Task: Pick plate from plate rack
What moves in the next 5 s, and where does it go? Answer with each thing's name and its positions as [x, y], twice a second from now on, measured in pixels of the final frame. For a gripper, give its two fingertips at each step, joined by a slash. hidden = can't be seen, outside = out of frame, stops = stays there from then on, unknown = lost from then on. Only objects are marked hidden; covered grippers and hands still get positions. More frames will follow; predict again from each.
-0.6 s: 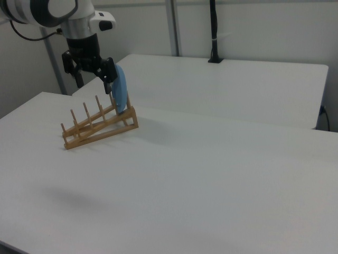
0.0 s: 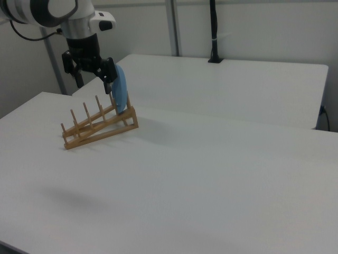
gripper: [109, 93]/[83, 88] [109, 93]/[83, 88] [109, 93]/[83, 87] [109, 92]/[80, 89] [115, 91]/[86, 89] [126, 62]/[99, 62] [128, 56]/[104, 59] [130, 73]/[110, 75] [131, 78]/[114, 79] [128, 79]/[114, 79] [127, 81]/[121, 82]

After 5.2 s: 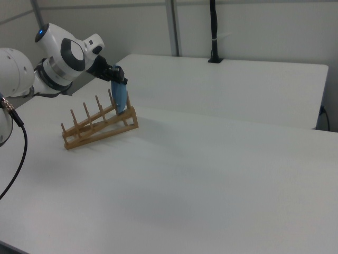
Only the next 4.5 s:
blue plate: [119, 89] [116, 73] [113, 56] [108, 85] [105, 128] [120, 164] [126, 168] [132, 172] [133, 174] [133, 175]
gripper: [127, 82]/[123, 83] [126, 81]/[125, 82] [119, 56]/[118, 56] [115, 70]/[114, 70] [129, 123]/[127, 123] [143, 163]/[141, 163] [154, 178]/[152, 177] [166, 173]/[148, 168] [163, 140]/[140, 131] [115, 104]/[95, 95]

